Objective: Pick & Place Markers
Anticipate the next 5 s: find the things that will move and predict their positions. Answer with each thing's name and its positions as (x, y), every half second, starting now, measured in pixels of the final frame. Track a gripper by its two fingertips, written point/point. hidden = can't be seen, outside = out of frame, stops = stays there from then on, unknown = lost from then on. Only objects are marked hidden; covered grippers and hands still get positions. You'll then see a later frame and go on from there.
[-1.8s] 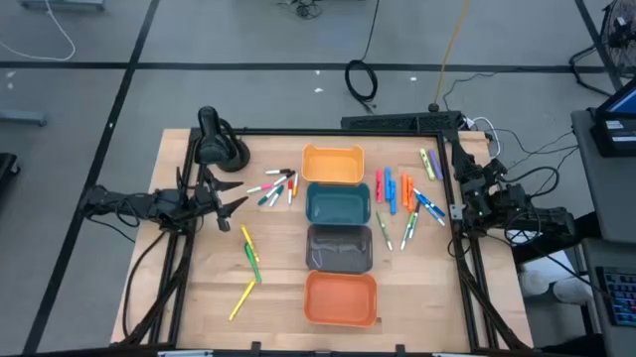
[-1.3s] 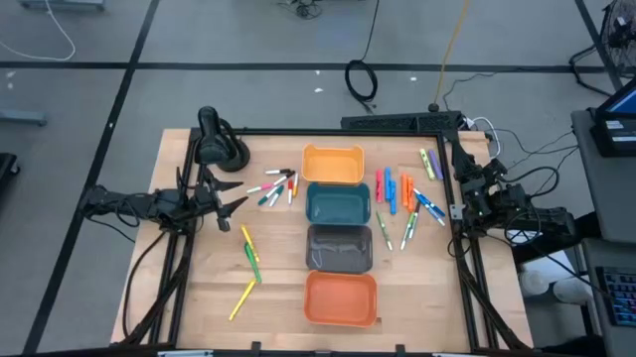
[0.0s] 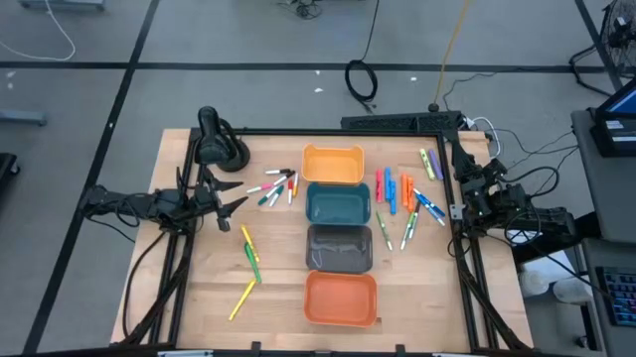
robot's right gripper: (452, 148)/(450, 144) (452, 148)/(450, 144) (452, 148)/(450, 144) (452, 148)/(450, 144) (452, 148)/(450, 144) (434, 164)/(434, 155) (404, 195)/(405, 183) (411, 190)/(410, 178) (402, 167)/(414, 160) (418, 160)/(430, 153) (423, 155)/(435, 151)

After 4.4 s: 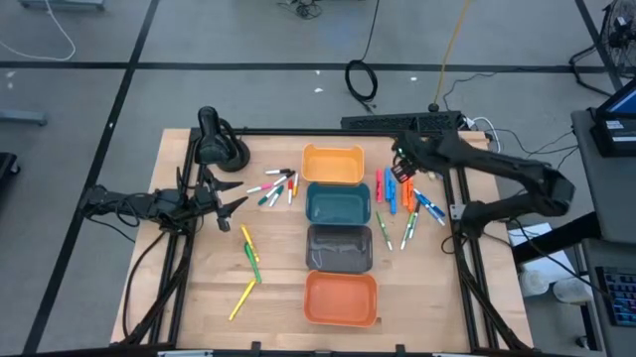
robot's right gripper: (412, 160)/(424, 152) (426, 156)/(439, 151) (426, 156)/(431, 155) (435, 159)/(435, 159) (435, 160)/(435, 160) (443, 173)/(443, 173) (444, 181)/(444, 181) (440, 171)/(444, 169) (426, 170)/(436, 168) (429, 175)/(438, 174) (427, 181)/(432, 180)

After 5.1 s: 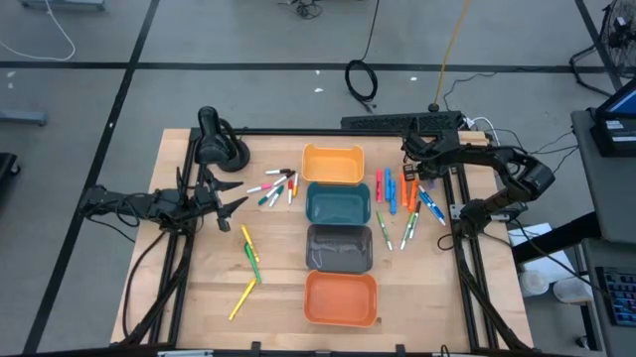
purple highlighter: (431, 170) hidden (384, 155) (373, 175) (369, 192) (367, 176) (347, 146) (336, 146) (332, 163) (329, 178) hidden
robot's right gripper: (428, 181)/(431, 181) (426, 172)/(429, 172) (398, 150)/(400, 149) (371, 174)/(372, 172) (368, 192)/(368, 189) (364, 172)/(365, 169) (350, 142)/(352, 139) (333, 141)/(334, 137) (335, 161)/(335, 157) (343, 160)/(346, 150) (393, 156)/(400, 149)

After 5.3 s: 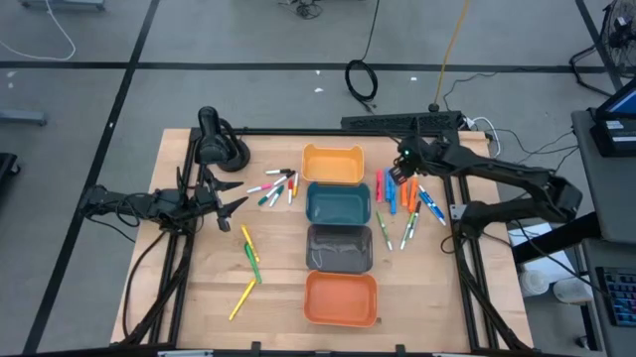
light green highlighter: (416, 164) (416, 164) (416, 164) (416, 164) (418, 164) (418, 165) (418, 165) (415, 162) (406, 154) (392, 156) (376, 167)
robot's right gripper: (404, 160)/(412, 155) (410, 154)/(418, 151) (410, 162)/(418, 159) (408, 167)/(416, 164) (409, 167)/(414, 165) (409, 166)/(412, 165) (409, 166)/(412, 165) (409, 166)/(412, 165) (404, 150)/(407, 149) (388, 155)/(390, 153) (376, 170)/(378, 167)

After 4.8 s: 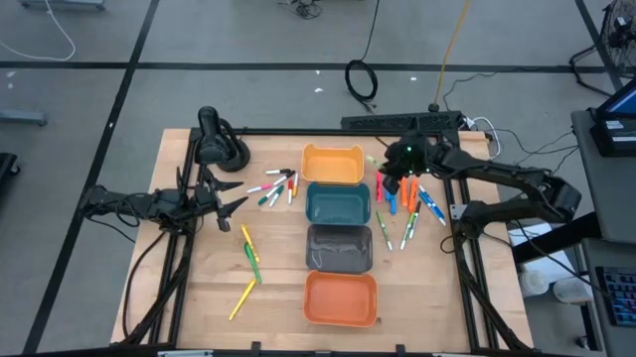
light green highlighter: (379, 166) (373, 170) (364, 165) (352, 165) (340, 165) (333, 167) (333, 170) (334, 170) (335, 165) stops
robot's right gripper: (379, 167)/(380, 164) (373, 170)/(374, 167) (361, 165)/(362, 162) (356, 167)/(357, 164) (335, 161)/(335, 158) (332, 168)/(332, 165) (331, 170)/(332, 166) (331, 171)/(332, 165) (367, 174)/(370, 168) (401, 180)/(408, 175) (412, 189)/(419, 187)

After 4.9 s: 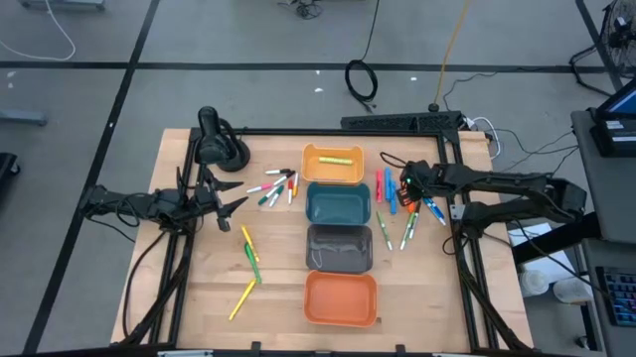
orange highlighter: (412, 194) (412, 194) (413, 195) (417, 197) (416, 191) (393, 165) (361, 149) (348, 158) (335, 167) (338, 170) (338, 175)
white marker with black cap: (414, 220) (414, 220) (417, 221) (427, 225) (435, 227) (440, 222) stops
robot's right gripper: (412, 188)/(419, 186) (407, 188)/(414, 186) (410, 192)/(417, 190) (414, 196)/(421, 195) (410, 189)/(412, 188) (388, 155)/(391, 154) (357, 146)/(359, 144) (328, 163)/(329, 160) (328, 166)/(331, 161) (339, 166)/(343, 160) (393, 171)/(399, 167)

